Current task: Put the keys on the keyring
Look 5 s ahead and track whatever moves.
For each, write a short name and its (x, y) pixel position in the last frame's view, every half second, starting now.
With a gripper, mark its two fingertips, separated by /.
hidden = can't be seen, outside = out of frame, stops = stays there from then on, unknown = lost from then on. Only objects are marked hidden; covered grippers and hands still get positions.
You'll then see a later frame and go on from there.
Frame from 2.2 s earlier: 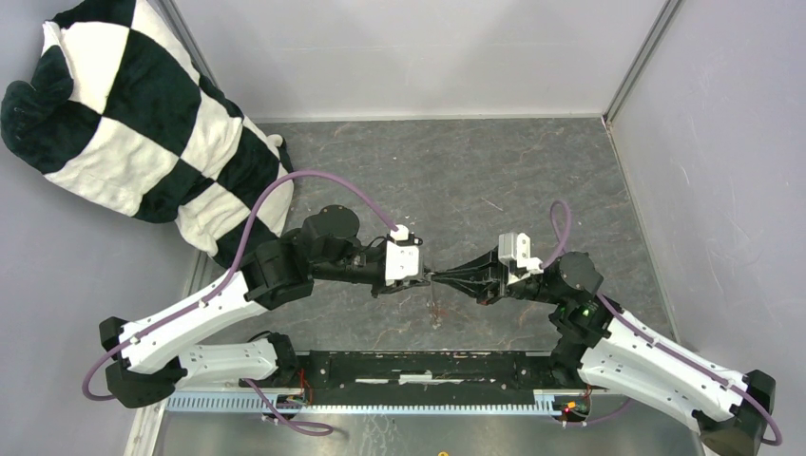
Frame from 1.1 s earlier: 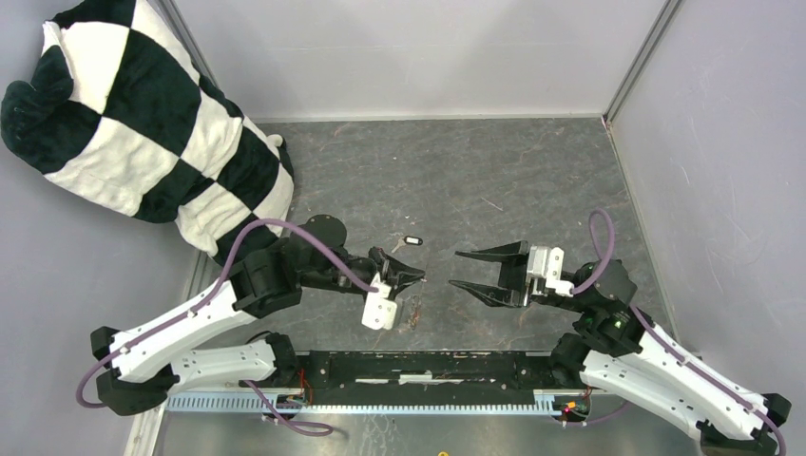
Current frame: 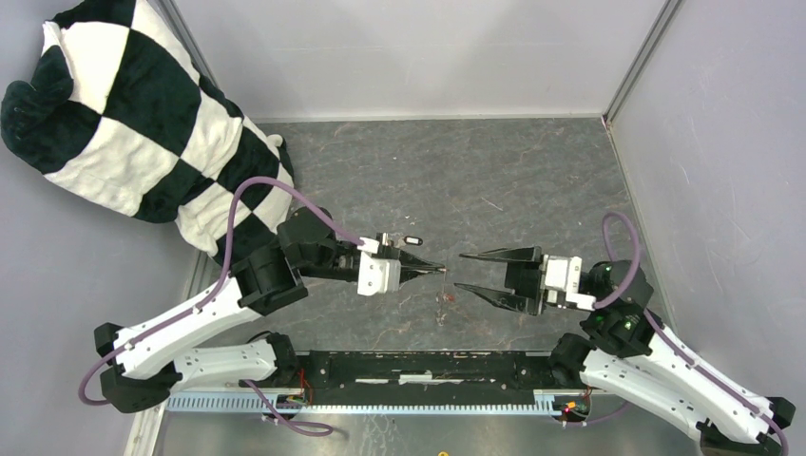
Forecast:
large metal keyring: (443, 295) (443, 296) (439, 282) (422, 291) stops
key with red tag: (447, 297) (443, 309) (439, 303) (421, 310) (423, 312) (418, 307) (417, 308) (421, 299) (418, 294) (419, 300) (421, 306)
robot's left gripper: (445, 270)/(445, 270) (449, 267)/(449, 267) (437, 268)/(437, 268) (417, 275)/(417, 275) (417, 275)/(417, 275) (415, 274)/(415, 274) stops
robot's right gripper: (454, 281)/(458, 255) (453, 273)/(461, 235) (441, 268)/(447, 240) (433, 280)/(435, 260) (422, 274)/(422, 267) (420, 271)/(420, 264) (418, 268)/(418, 258) (419, 264)/(419, 257) (420, 262)/(421, 258) (422, 265)/(424, 251) (424, 268)/(424, 259)

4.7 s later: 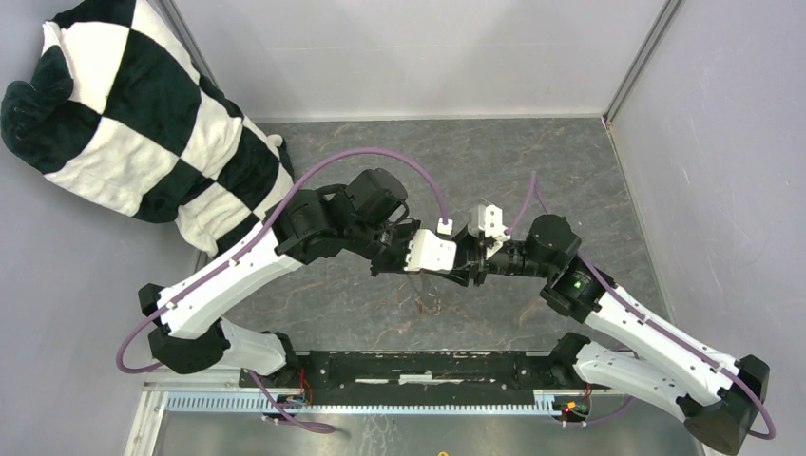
large metal keyring: (423, 286) (419, 288) (419, 290) (418, 289) (416, 279) (430, 285) (444, 291) (437, 288) stops
key with red tag: (421, 306) (421, 306) (422, 310) (423, 303) (415, 300) (429, 302) (444, 302) (426, 311) (426, 304) (436, 299) (432, 305)
robot's left gripper: (419, 268)/(419, 268) (419, 269)/(419, 269) (419, 270)/(419, 270) (418, 270)/(418, 270) (423, 257)/(421, 270) (408, 248)/(409, 269) (428, 248)/(430, 277) (440, 250)/(440, 278) (441, 259)/(441, 271) (433, 247)/(434, 270) (434, 260)/(434, 271)
robot's right gripper: (424, 267)/(425, 255) (422, 267)/(422, 261) (422, 267)/(422, 262) (421, 264)/(421, 264) (426, 256)/(426, 256) (446, 258)/(446, 258) (451, 261)/(451, 261) (448, 262)/(448, 262) (447, 262)/(447, 262) (445, 258)/(445, 258) (444, 255)/(444, 255)

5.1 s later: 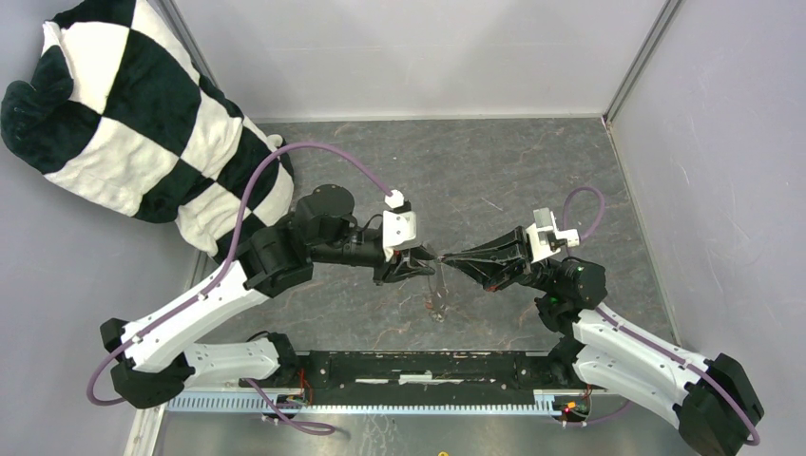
robot's left gripper: (435, 260)/(435, 270) (439, 262)/(439, 265) (435, 267)/(435, 267) (434, 261)/(434, 264) (434, 264)/(434, 264) (428, 268)/(428, 268) (426, 267)/(426, 267) (425, 262)/(425, 262) (425, 260)/(425, 260) (424, 260)/(424, 260) (415, 251)/(417, 263)
robot's right gripper: (444, 255)/(444, 255) (443, 255)/(443, 255) (437, 254)/(437, 254) (435, 257)/(435, 257) (434, 263)/(434, 253) (425, 252)/(425, 233) (426, 260)/(425, 249) (427, 263)/(426, 247) (424, 258)/(423, 253) (424, 256)/(424, 256) (433, 255)/(433, 255)

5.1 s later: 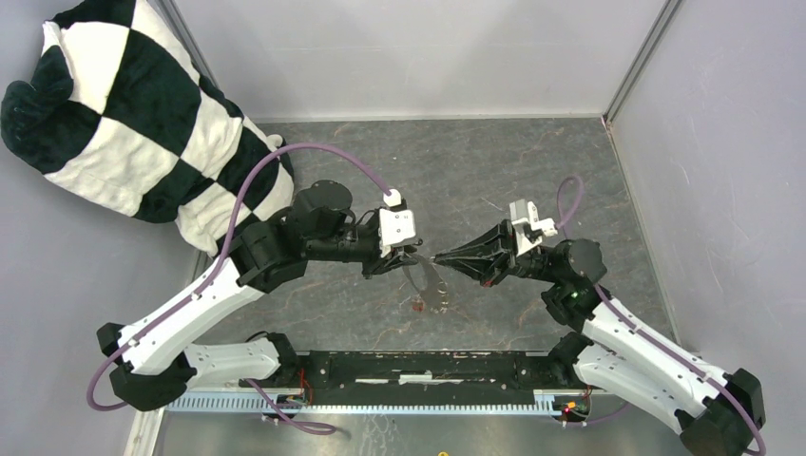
key with red tag: (418, 306) (428, 304) (436, 298) (442, 297) (438, 301) (436, 299) (433, 298) (430, 291) (426, 293) (426, 293) (419, 300)
robot's left gripper: (417, 252)/(418, 260) (426, 267)/(427, 272) (436, 266)/(436, 271) (439, 265)/(439, 266) (437, 261)/(437, 262) (433, 256)/(433, 260) (434, 254)/(435, 262) (432, 257)/(432, 257) (421, 255)/(421, 255) stops
robot's right gripper: (435, 256)/(435, 256) (443, 253)/(443, 253) (440, 252)/(440, 252) (439, 253)/(439, 253) (437, 254)/(437, 254) (437, 254)/(437, 254) (437, 255)/(437, 255) (437, 258)/(437, 253) (432, 236)/(435, 215) (426, 262)/(425, 245) (423, 259)/(422, 252)

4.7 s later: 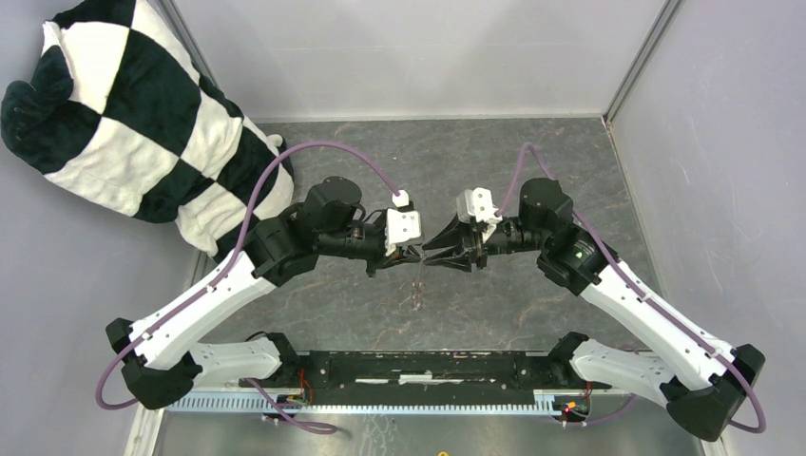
large metal keyring: (417, 278) (421, 280) (428, 288) (430, 290) (431, 291) (427, 291) (421, 295) (421, 288) (414, 290) (415, 284) (416, 275)
key with red tag: (416, 300) (422, 300) (433, 306) (436, 311) (436, 312) (428, 306) (419, 311) (422, 287) (415, 294) (418, 297) (423, 299)
robot's left gripper: (420, 258)/(420, 258) (420, 259)/(420, 259) (413, 264)/(414, 269) (423, 257)/(424, 277) (429, 263)/(429, 276) (430, 270)/(430, 270) (427, 266)/(427, 266) (417, 266)/(417, 266) (411, 274)/(411, 274) (417, 264)/(417, 264) (414, 259)/(414, 259)
robot's right gripper: (424, 260)/(423, 248) (423, 255)/(423, 255) (431, 265)/(431, 265) (436, 266)/(436, 266) (433, 266)/(433, 266) (431, 269)/(431, 269) (428, 271)/(428, 269) (429, 266)/(430, 252) (432, 268)/(434, 252) (429, 272)/(430, 252) (420, 273)/(421, 255)

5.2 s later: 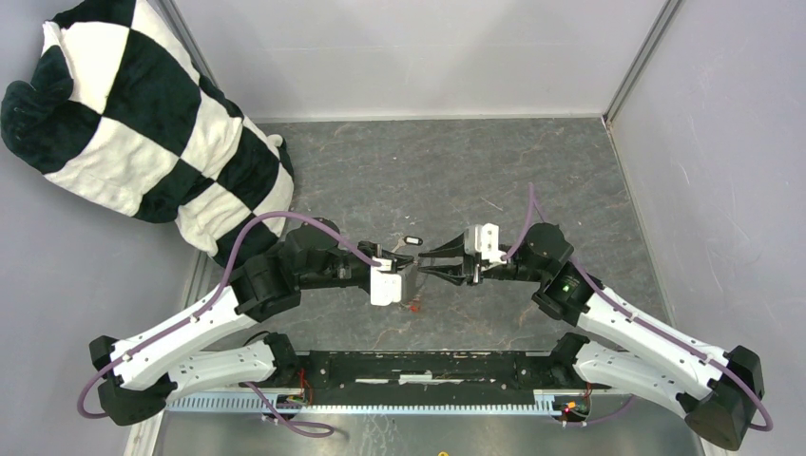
large metal keyring: (411, 280) (420, 276) (429, 271) (409, 286) (417, 284) (420, 287) (414, 282) (396, 265) (367, 259) (372, 272) (375, 283)
key with red tag: (414, 306) (434, 295) (446, 286) (402, 303) (425, 297) (422, 303) (425, 295) (411, 286) (374, 277) (387, 294) (400, 313)
robot's left gripper: (414, 260)/(414, 260) (414, 257)/(414, 257) (415, 257)/(415, 269) (417, 265)/(417, 266) (416, 264)/(416, 272) (416, 269)/(416, 269) (416, 270)/(416, 270) (381, 234)/(381, 234) (365, 244)/(365, 244) (360, 251)/(360, 251) (361, 258)/(361, 258)
robot's right gripper: (418, 266)/(419, 255) (418, 256)/(418, 256) (423, 256)/(423, 256) (419, 267)/(419, 267) (418, 268)/(418, 268) (418, 269)/(418, 269) (429, 270)/(432, 243) (439, 240)/(466, 208) (427, 251)/(449, 240) (397, 236)/(413, 229) (397, 236)/(410, 231)

